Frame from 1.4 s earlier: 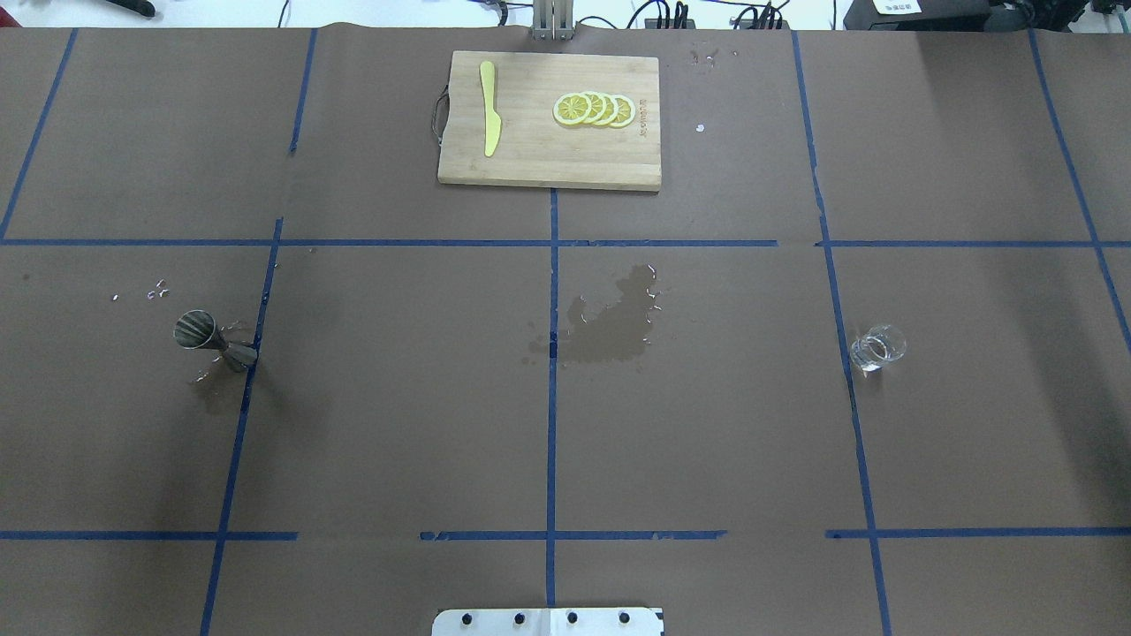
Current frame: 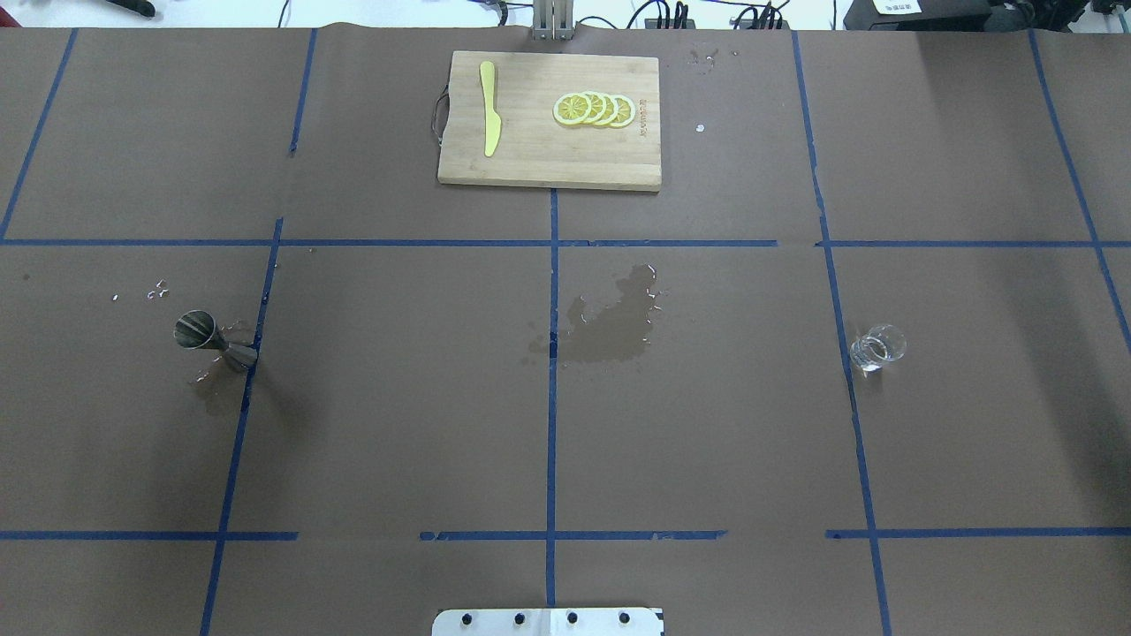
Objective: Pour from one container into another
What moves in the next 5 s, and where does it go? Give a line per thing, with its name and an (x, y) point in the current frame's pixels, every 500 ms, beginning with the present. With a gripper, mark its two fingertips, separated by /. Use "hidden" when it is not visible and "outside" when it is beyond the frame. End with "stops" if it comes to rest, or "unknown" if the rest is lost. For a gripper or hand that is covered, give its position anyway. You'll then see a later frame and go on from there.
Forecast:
robot's left gripper: outside outside outside/(50, 234) (103, 226)/(165, 239) (158, 276)/(229, 278) (142, 295)/(217, 295) (142, 324)/(218, 325) (157, 340)/(230, 342) (179, 346)/(250, 347) (181, 340)/(251, 339) (184, 334)/(250, 333)

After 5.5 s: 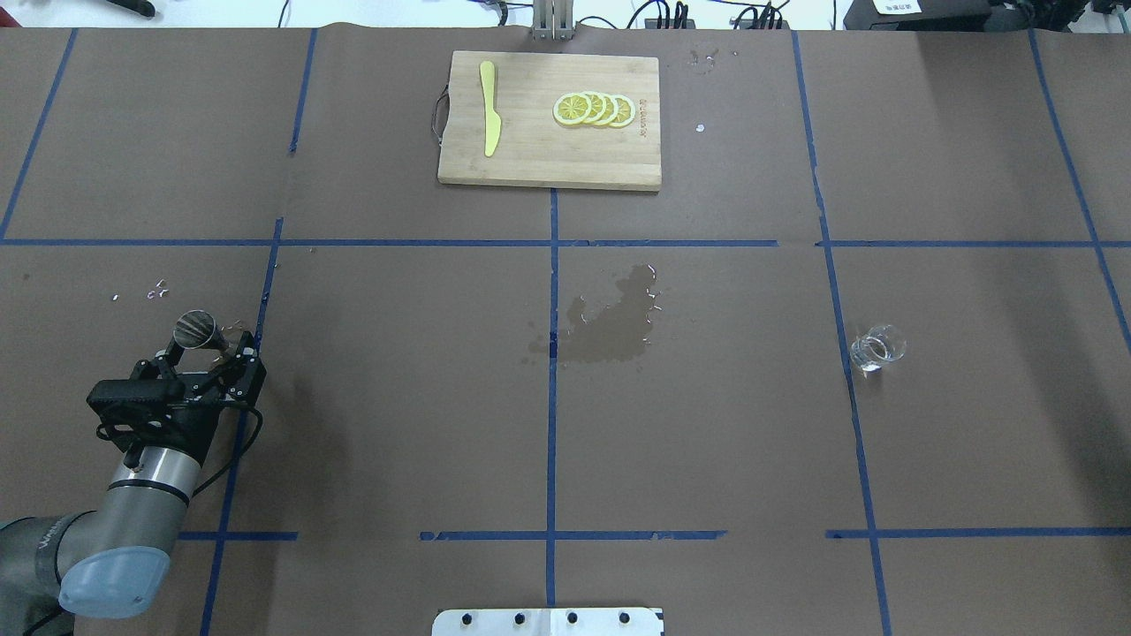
steel jigger: (214, 341) (214, 341) (214, 341) (214, 341) (214, 341) (213, 337) (212, 331) (222, 326) stops
robot's left gripper: (188, 335)/(252, 334) (193, 334)/(250, 333) (199, 332)/(247, 332) (203, 331)/(243, 331) (204, 331)/(241, 331) (210, 330)/(237, 330) (217, 327)/(233, 327) (227, 320)/(242, 321) (248, 317)/(263, 318) stops
robot's right gripper: outside outside outside outside outside outside outside outside (1127, 263)/outside (1021, 287)/(1078, 281) (940, 317)/(1000, 309)

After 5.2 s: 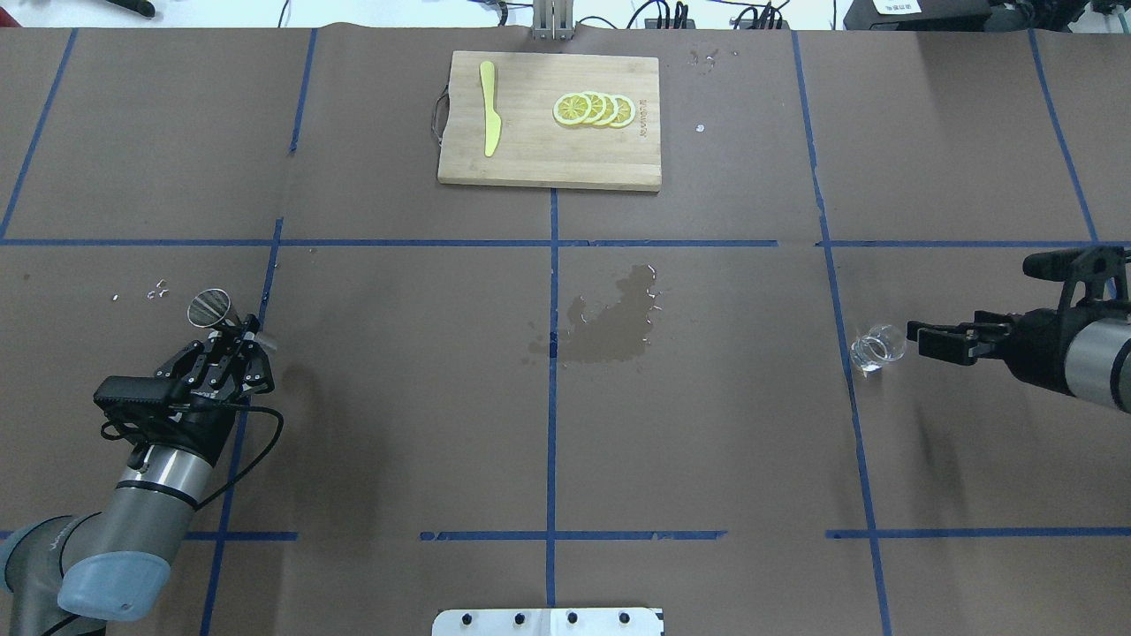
robot's right gripper: (910, 330)/(972, 320) (870, 361)/(937, 353) (872, 378)/(943, 368) (860, 379)/(930, 371) (855, 382)/(925, 374) (844, 382)/(911, 376) (846, 368)/(912, 365) (840, 358)/(905, 356) (841, 349)/(904, 347) stops

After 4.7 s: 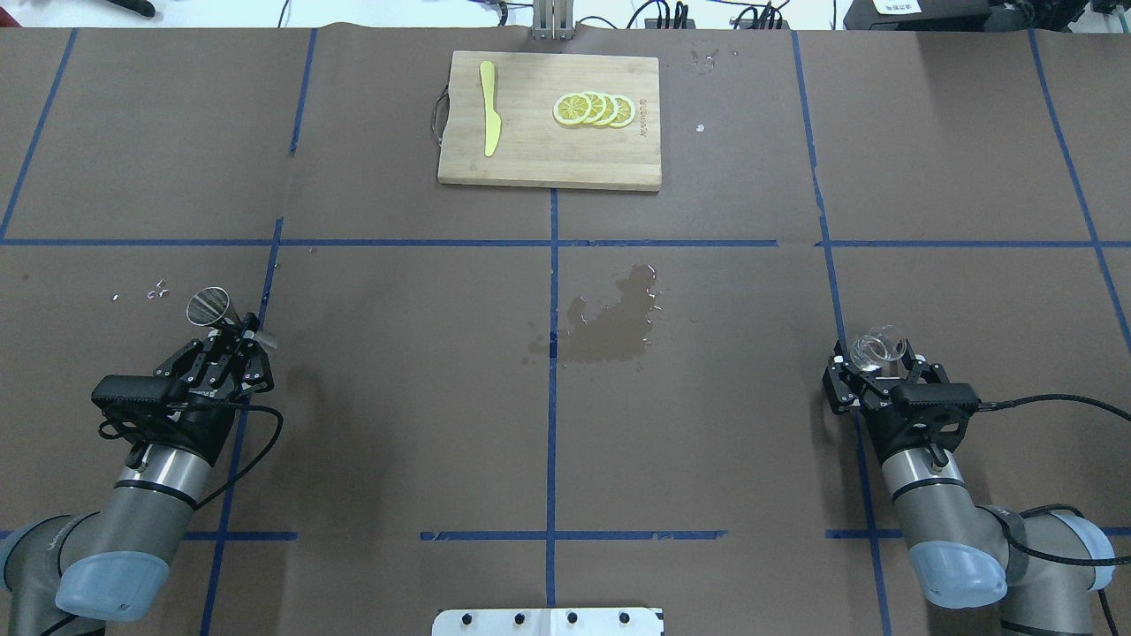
steel jigger: (228, 322) (228, 322) (228, 322) (255, 318) (346, 319) (420, 321) (461, 320) (497, 320) (517, 321) (535, 320) (544, 316)
small clear glass cup: (878, 348) (877, 347) (871, 343) (852, 317) (795, 297) (726, 273) (665, 269) (623, 264) (610, 246) (602, 233) (593, 231)
robot's left gripper: (242, 315)/(257, 316) (242, 315)/(258, 315) (243, 314)/(259, 315) (262, 309)/(278, 311) (352, 305)/(368, 307) (427, 315)/(443, 319) (460, 313)/(476, 318) (498, 317)/(514, 322) (521, 317)/(536, 323) (533, 316)/(548, 323) (541, 316)/(556, 323)
robot's right gripper: (840, 343)/(901, 342) (848, 340)/(889, 339) (845, 336)/(879, 334) (826, 310)/(862, 307) (767, 291)/(804, 287) (698, 270)/(738, 263) (637, 268)/(679, 260) (597, 267)/(639, 258) (585, 255)/(628, 244) (582, 240)/(626, 227) (575, 241)/(619, 224)

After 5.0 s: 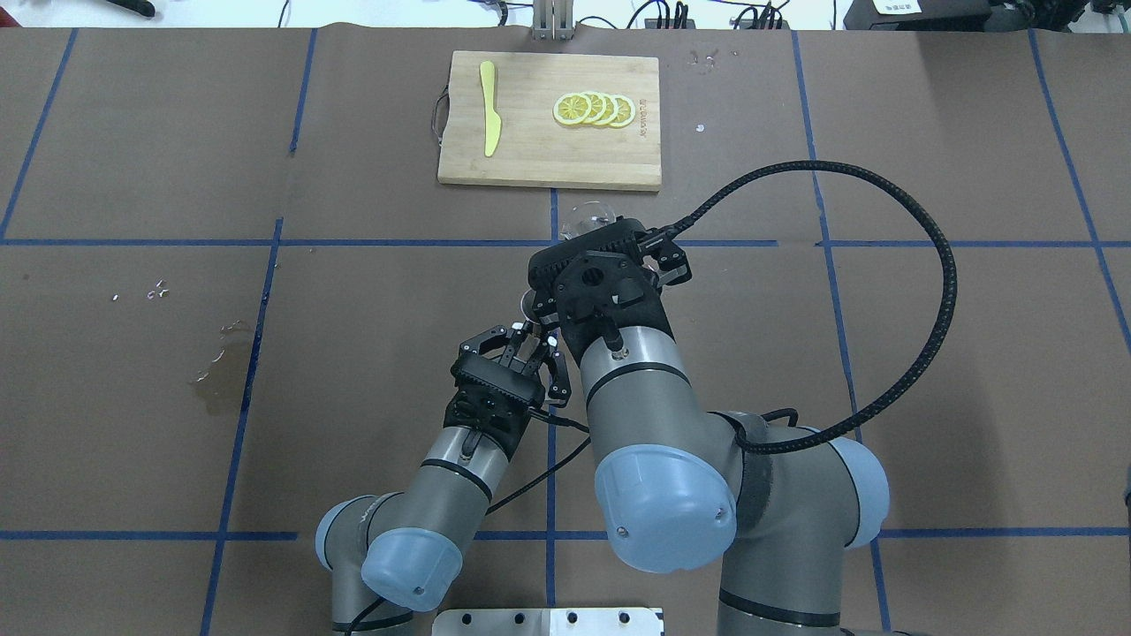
steel jigger: (544, 316) hidden hidden hidden hidden hidden hidden (573, 295) stops
small clear glass cup: (592, 231) (590, 244) (590, 251) (592, 253) (594, 256) (597, 256) (597, 256) (600, 255) (603, 249) stops
robot's left gripper: (542, 316)/(556, 323) (551, 310)/(566, 317) (557, 304)/(571, 311) (562, 301)/(577, 308) stops
robot's right gripper: (576, 242)/(619, 225) (577, 255)/(618, 234) (580, 261)/(620, 238) (588, 263)/(624, 237) (590, 263)/(623, 234) (596, 266)/(626, 235) (598, 266)/(626, 234) (604, 265)/(629, 231) (611, 258)/(633, 223) stops

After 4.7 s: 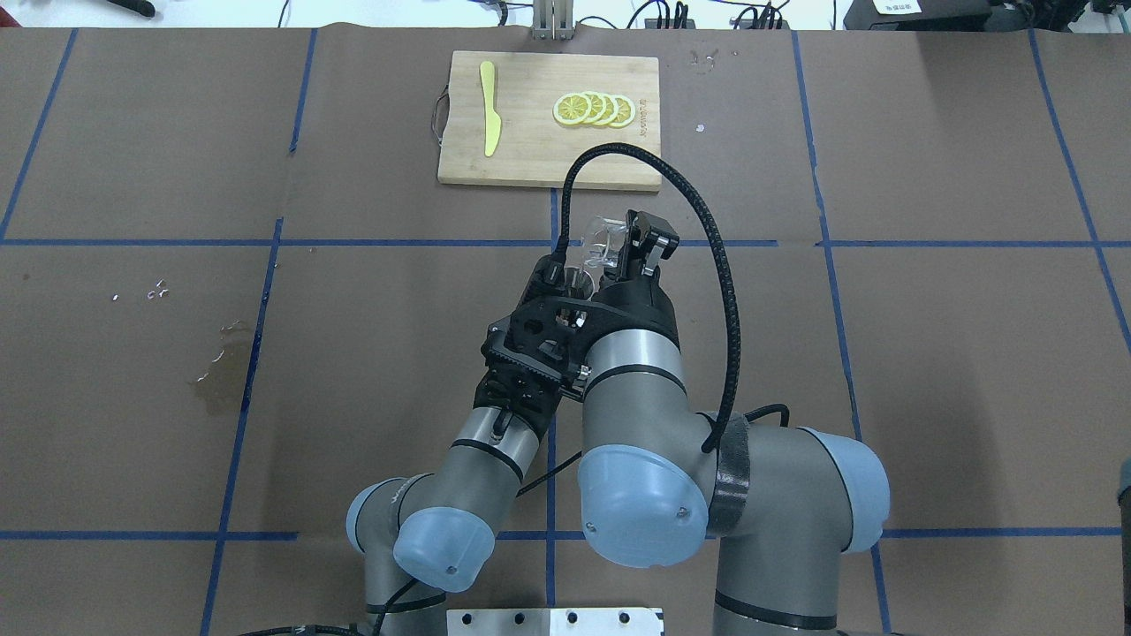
steel jigger: (573, 295) (573, 295) (573, 295) (573, 295) (573, 295) (556, 288) (531, 278) (506, 269) (443, 274) (362, 287) (299, 302)
small clear glass cup: (604, 244) (603, 242) (603, 240) (603, 239) (604, 237) (625, 235) (655, 234) (685, 232) (774, 223) (843, 223) (855, 225)
robot's left gripper: (569, 298)/(585, 305) (571, 300)/(586, 307) (571, 300)/(586, 306) (571, 299)/(586, 306) (571, 299)/(586, 306) (573, 297)/(588, 304) (567, 278)/(582, 285) (522, 265)/(537, 272) (460, 268)/(476, 275) (378, 281)/(392, 287) (294, 298)/(309, 304)
robot's right gripper: (615, 252)/(634, 216) (609, 249)/(626, 212) (612, 247)/(624, 208) (614, 243)/(624, 203) (616, 242)/(625, 203) (609, 251)/(629, 215) (612, 238)/(649, 209) (662, 241)/(707, 221) (765, 233)/(809, 218) (822, 232)/(863, 220) (832, 238)/(872, 227)

